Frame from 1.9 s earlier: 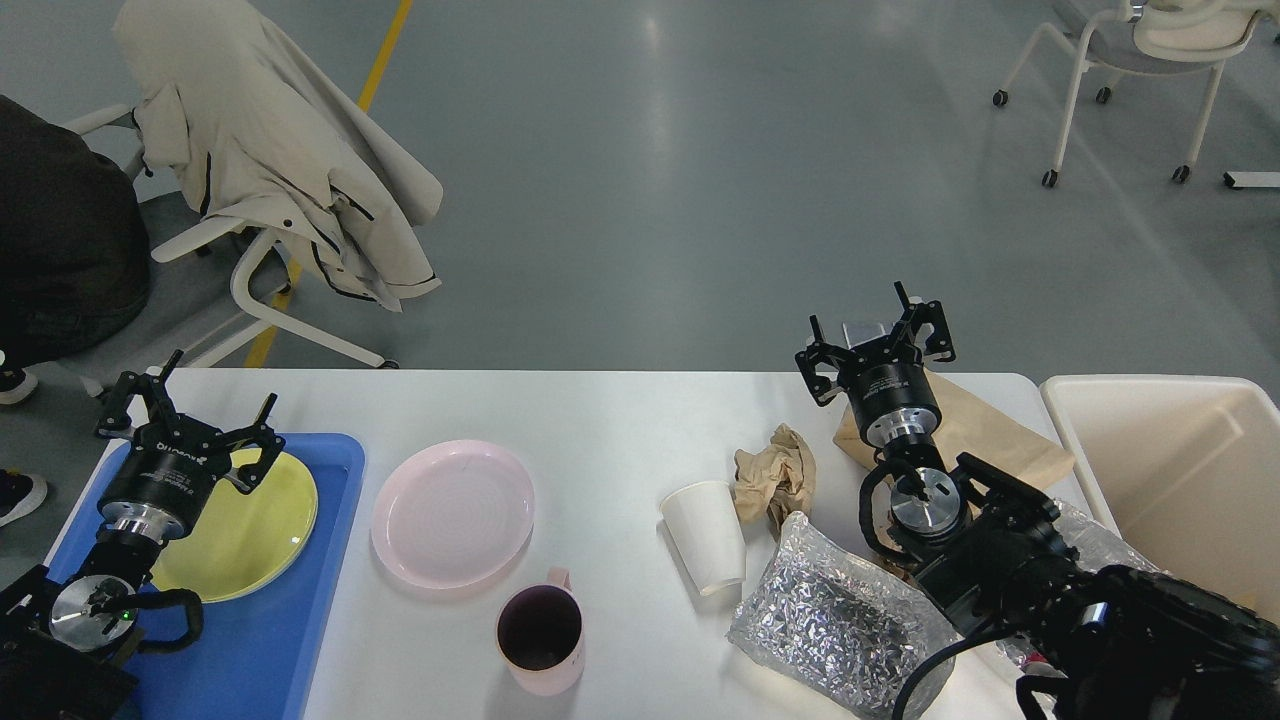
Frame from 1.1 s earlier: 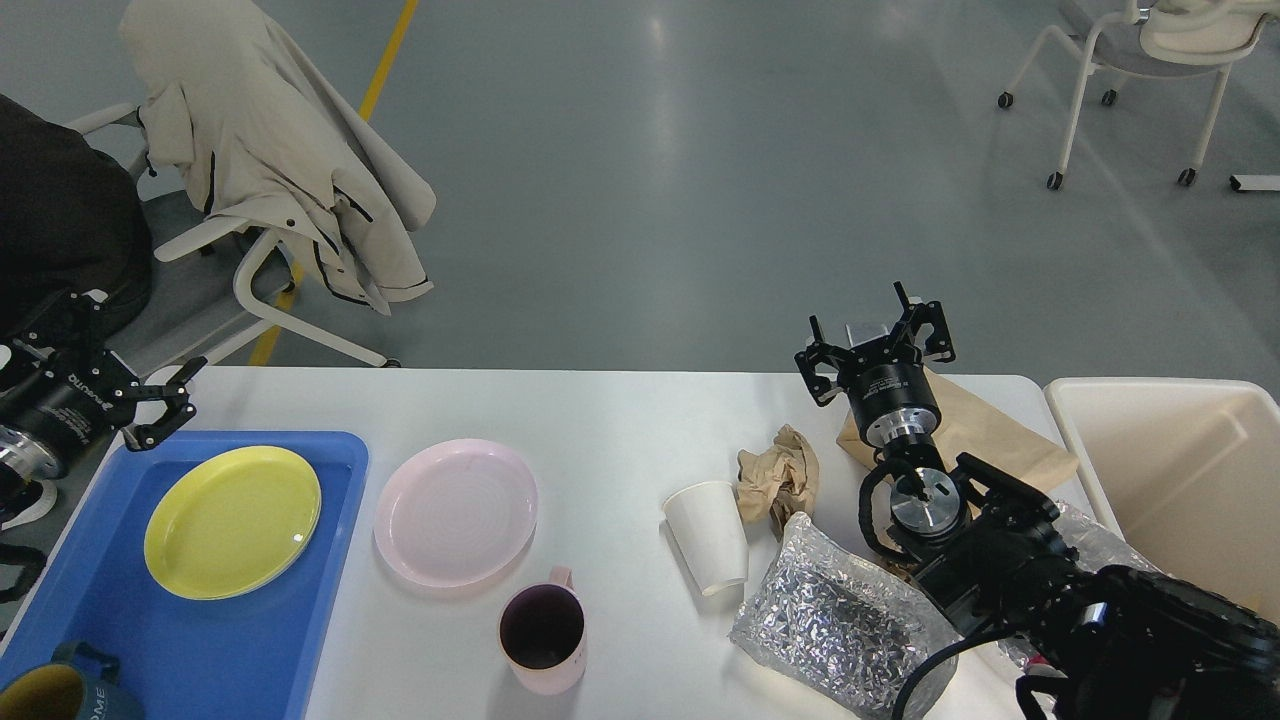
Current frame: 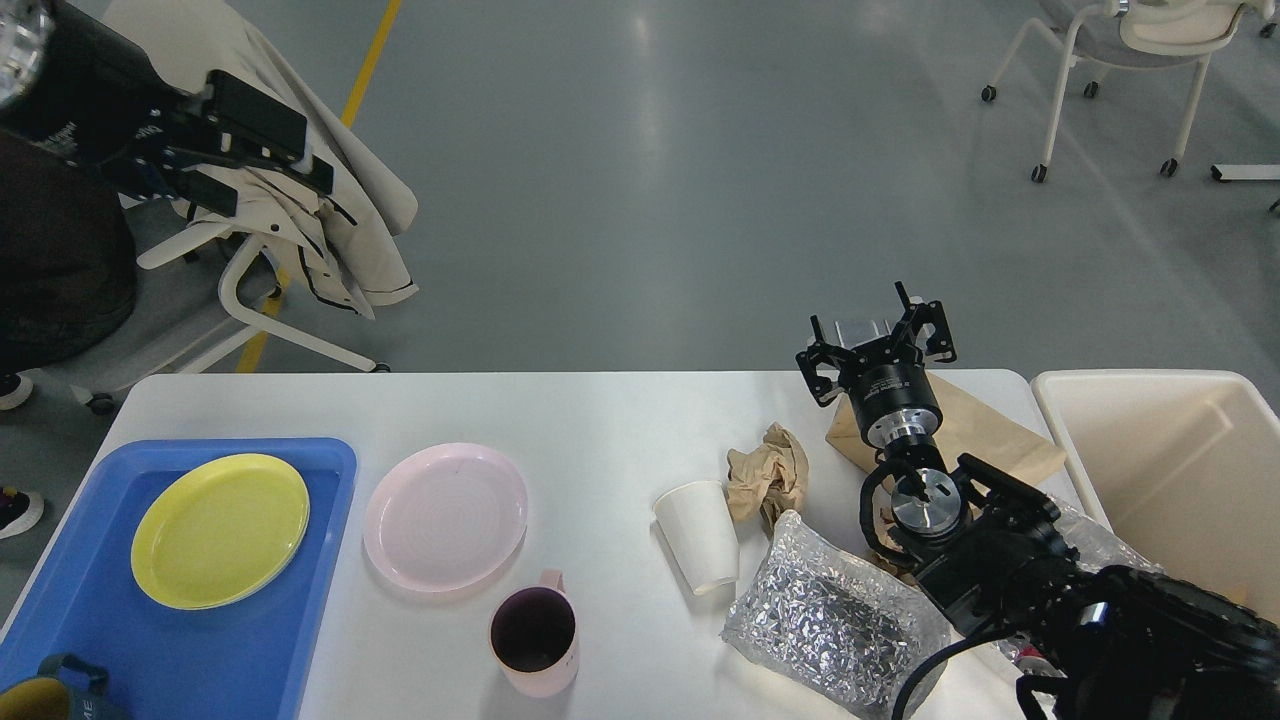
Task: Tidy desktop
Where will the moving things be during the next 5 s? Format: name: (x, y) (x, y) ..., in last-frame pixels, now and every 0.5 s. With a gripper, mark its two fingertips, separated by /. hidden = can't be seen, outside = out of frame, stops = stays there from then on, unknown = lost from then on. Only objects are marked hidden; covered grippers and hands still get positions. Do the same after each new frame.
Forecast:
pink mug: (540, 636) (540, 636) (540, 636) (541, 637) (545, 641) (498, 613) (258, 433) (208, 596) (190, 659) stops
robot's left gripper: (344, 199)/(254, 216) (493, 530)/(411, 511) (489, 612)/(414, 580) (512, 618)/(465, 597) (537, 619)/(521, 611) (500, 604)/(500, 604) (272, 347)/(272, 347) (160, 564)/(160, 564) (158, 648)/(155, 647) (185, 628)/(117, 609) (283, 63)/(204, 56)

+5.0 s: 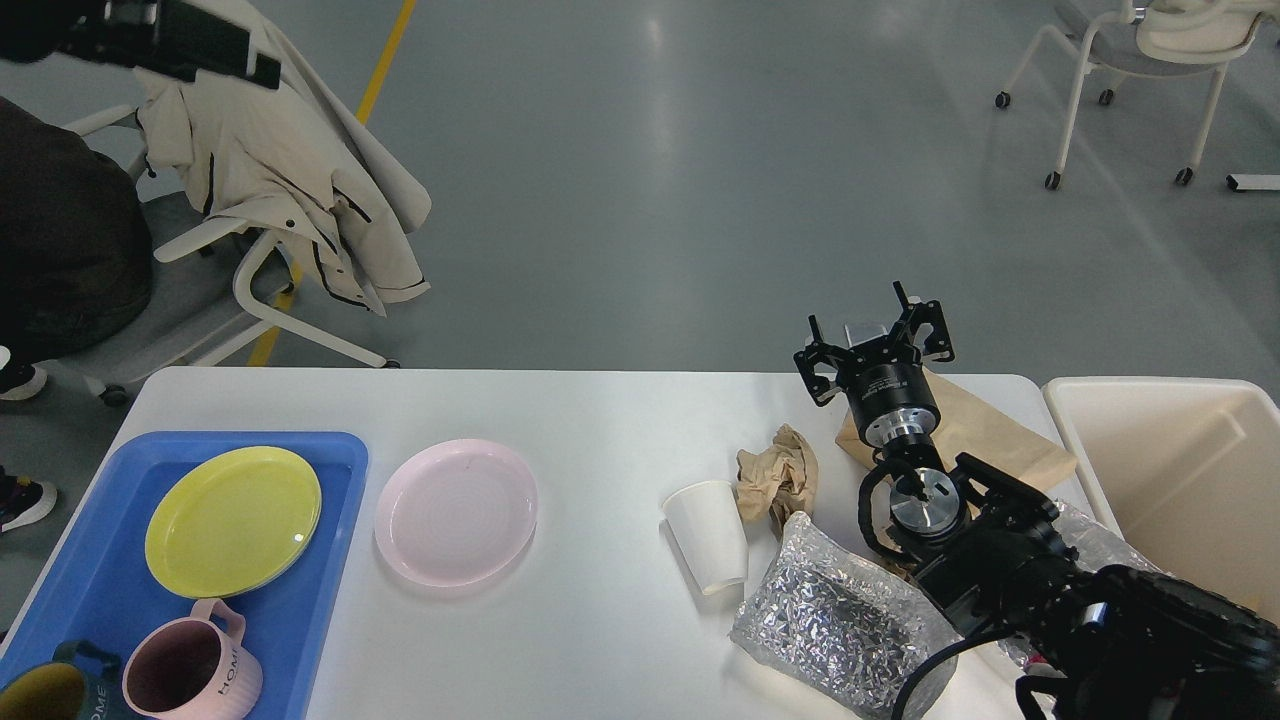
pink plate: (454, 516) (454, 516) (454, 516) (454, 516) (454, 516) (454, 516) (455, 516) (467, 517) (468, 505) (429, 401) (210, 394)
robot's left gripper: (279, 70)/(201, 63) (412, 352)/(344, 345) (416, 526)/(353, 519) (412, 506)/(349, 508) (417, 504)/(356, 511) (407, 509)/(348, 517) (409, 515)/(372, 519) (404, 522)/(378, 524) (392, 529)/(392, 529) (365, 447)/(365, 447) (99, 340)/(99, 340)

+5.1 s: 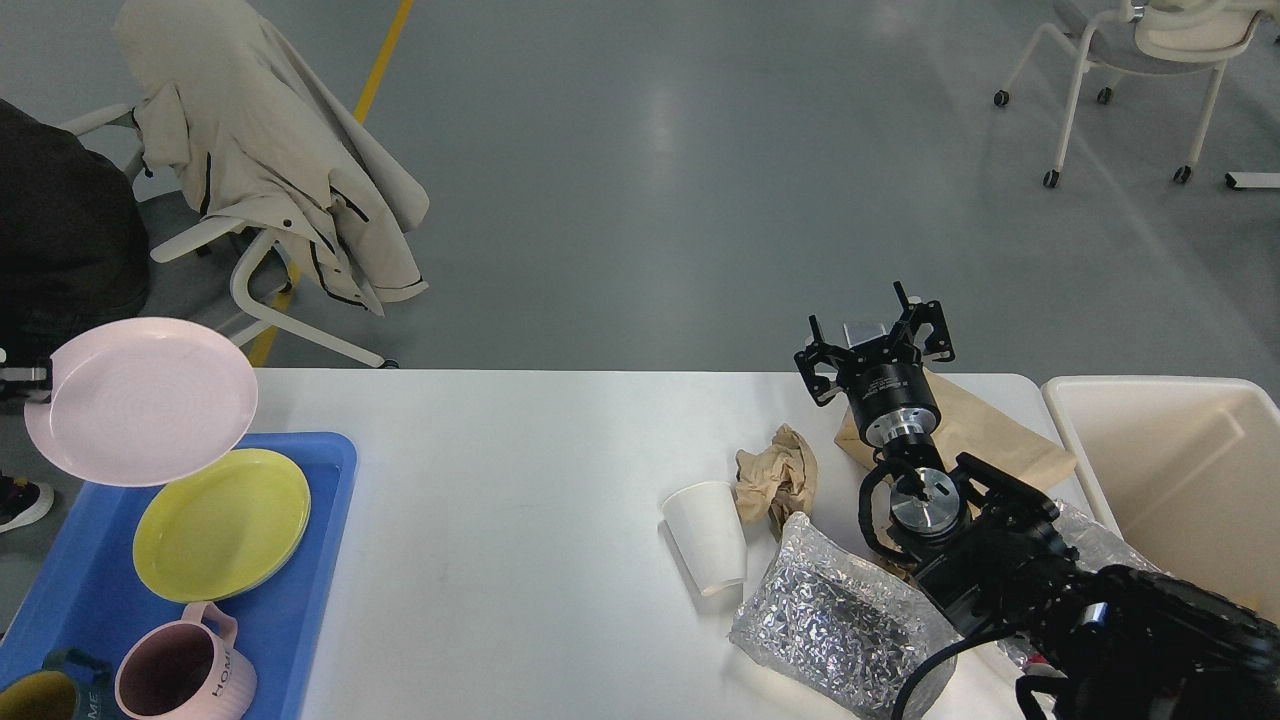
pink plate: (142, 400) (178, 496) (210, 487) (192, 458) (194, 468) (202, 484) (209, 500) stops
robot's left gripper: (39, 384)/(39, 384) (87, 489)/(81, 489) (149, 476)/(82, 479) (129, 444)/(45, 453) (137, 454)/(51, 463) (139, 455)/(62, 463) (149, 484)/(80, 492) (170, 415)/(98, 431) (195, 173)/(171, 233) (227, 84)/(285, 172) (307, 95)/(367, 179)

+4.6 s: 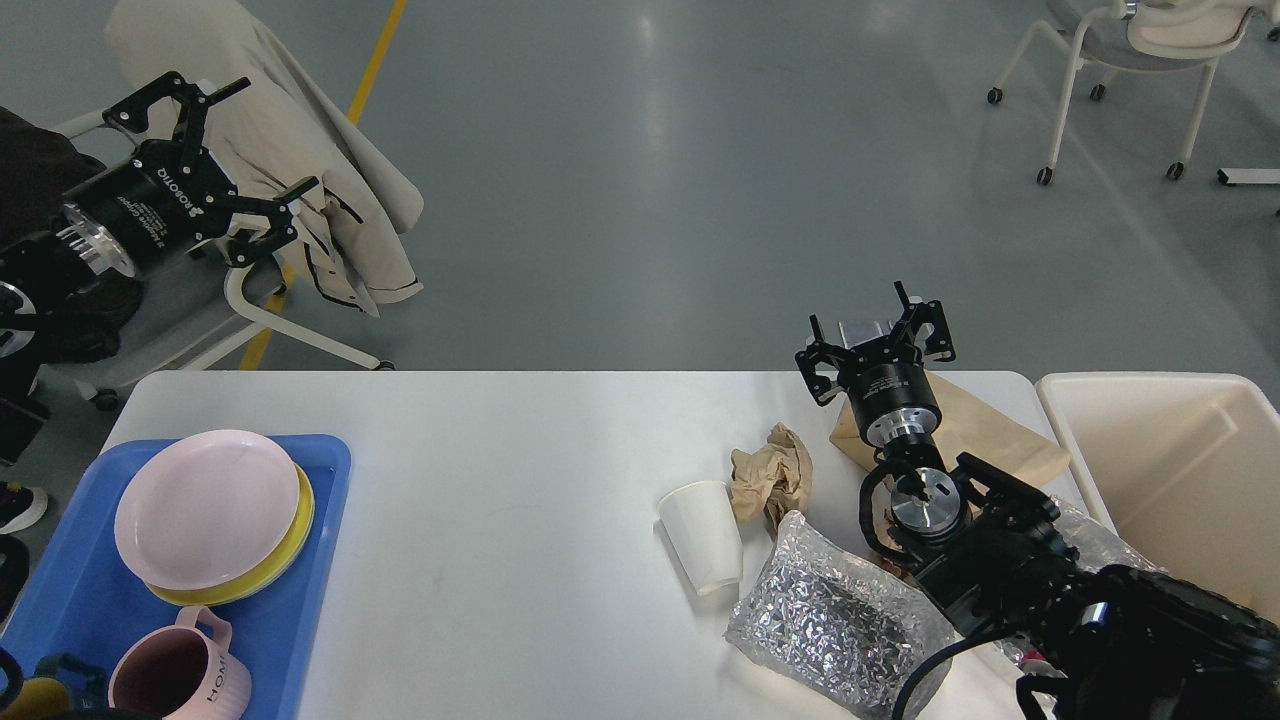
robot's left gripper: (256, 91)/(314, 180) (304, 88)/(365, 172) (306, 90)/(373, 169) (326, 217)/(398, 275) (352, 295)/(422, 346) stops
robot's right gripper: (895, 280)/(820, 312) (895, 280)/(819, 312) (895, 280)/(819, 312) (895, 280)/(819, 312) (895, 281)/(820, 312) (895, 281)/(820, 312) (895, 281)/(820, 312) (895, 281)/(819, 312) (903, 154)/(820, 191) (1038, 36)/(935, 73) (1120, 89)/(1015, 115)

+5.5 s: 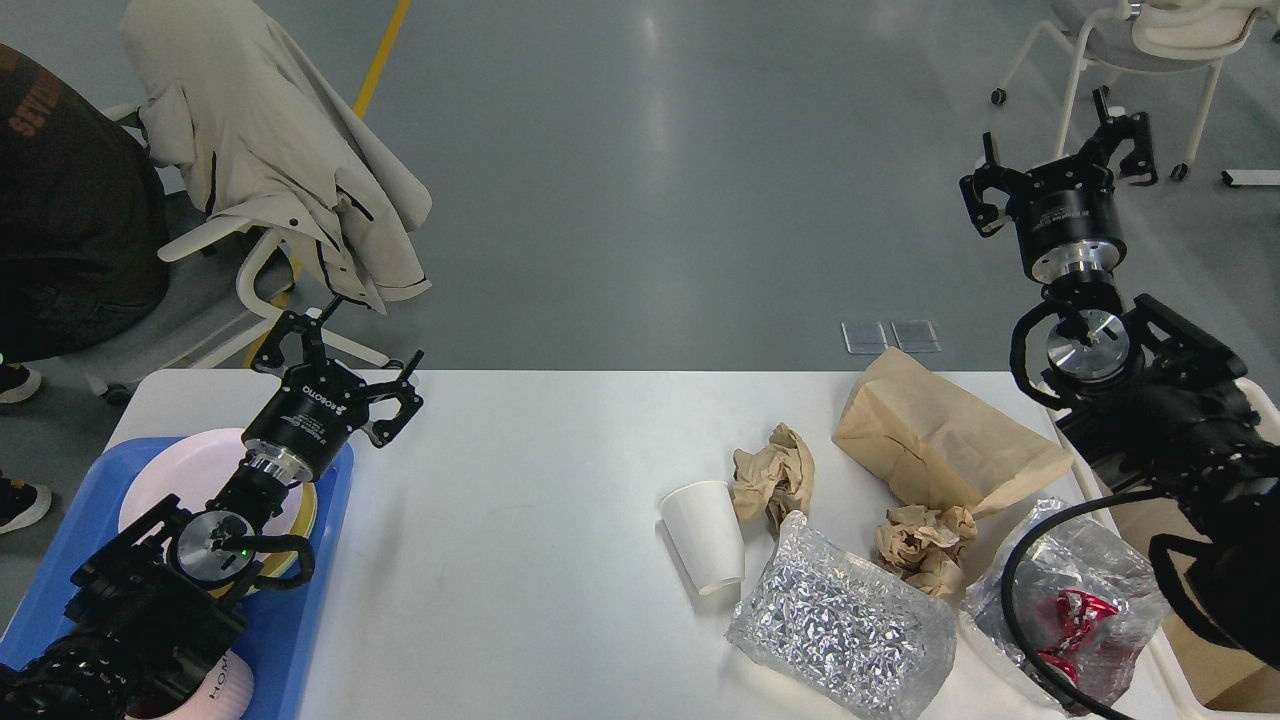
brown paper bag: (948, 440) (948, 440) (948, 440) (948, 440) (945, 440) (939, 441) (942, 441) (975, 345) (1078, 294) (1235, 363) (1227, 521)
robot's right gripper: (1097, 87)/(997, 128) (813, 77)/(874, 124) (923, 392)/(1026, 378) (952, 403)/(1047, 406) (948, 443)/(1024, 427) (905, 458)/(941, 448) (930, 443)/(930, 443) (970, 396)/(970, 396) (1012, 162)/(1012, 162) outside (1261, 554)/(1278, 555)

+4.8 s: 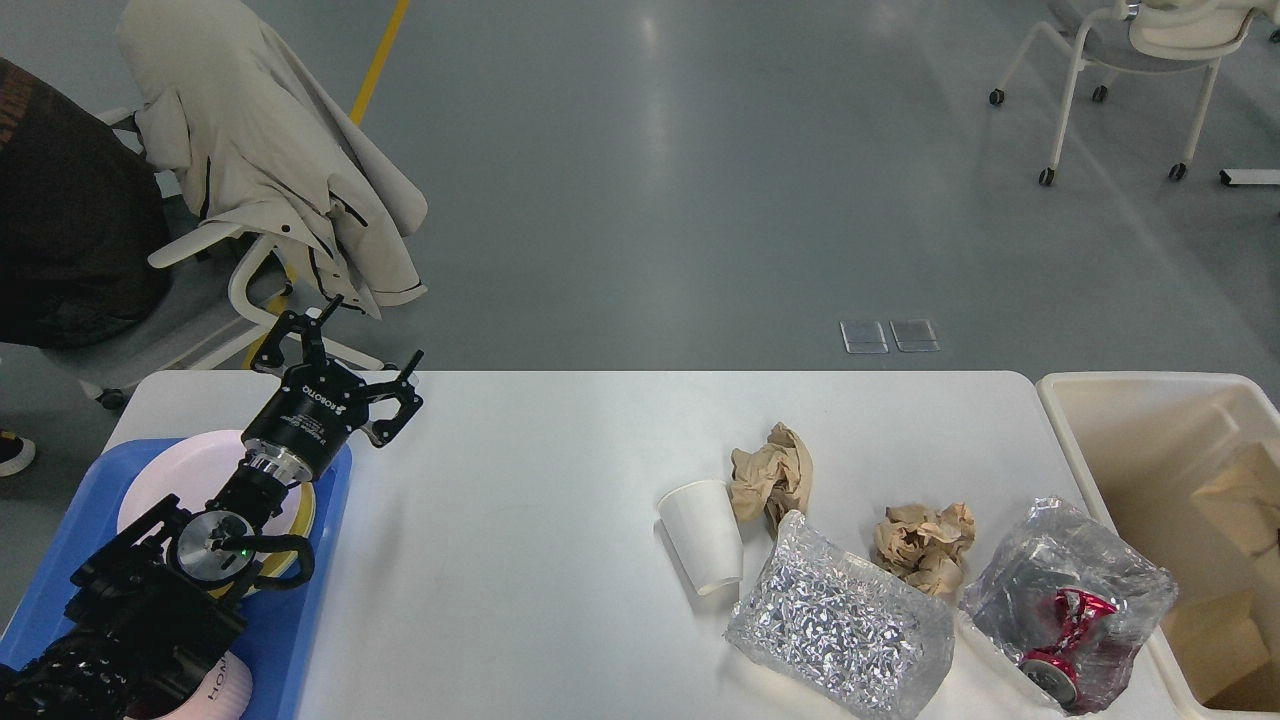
brown paper bag: (1250, 504) (1188, 542) (1132, 528) stops
crumpled foil tray: (1072, 606) (1072, 606) (1072, 606) (1072, 606) (1072, 606) (1072, 606) (1071, 604) (1079, 560) (1142, 425) (1205, 291) (1226, 547)
crushed red can: (1070, 646) (1070, 646) (1070, 646) (1070, 646) (1070, 646) (1070, 646) (1077, 643) (1076, 572) (1122, 447) (1169, 322) (1208, 581)
robot's right gripper: outside (1187, 526)/outside (1163, 277)/(1256, 284) (1013, 299)/(1123, 275) (1097, 468)/(1206, 473) (1099, 601)/(1188, 639) (1123, 633)/(1123, 633) (1112, 611)/(1112, 611) (1222, 398)/(1222, 398) outside outside

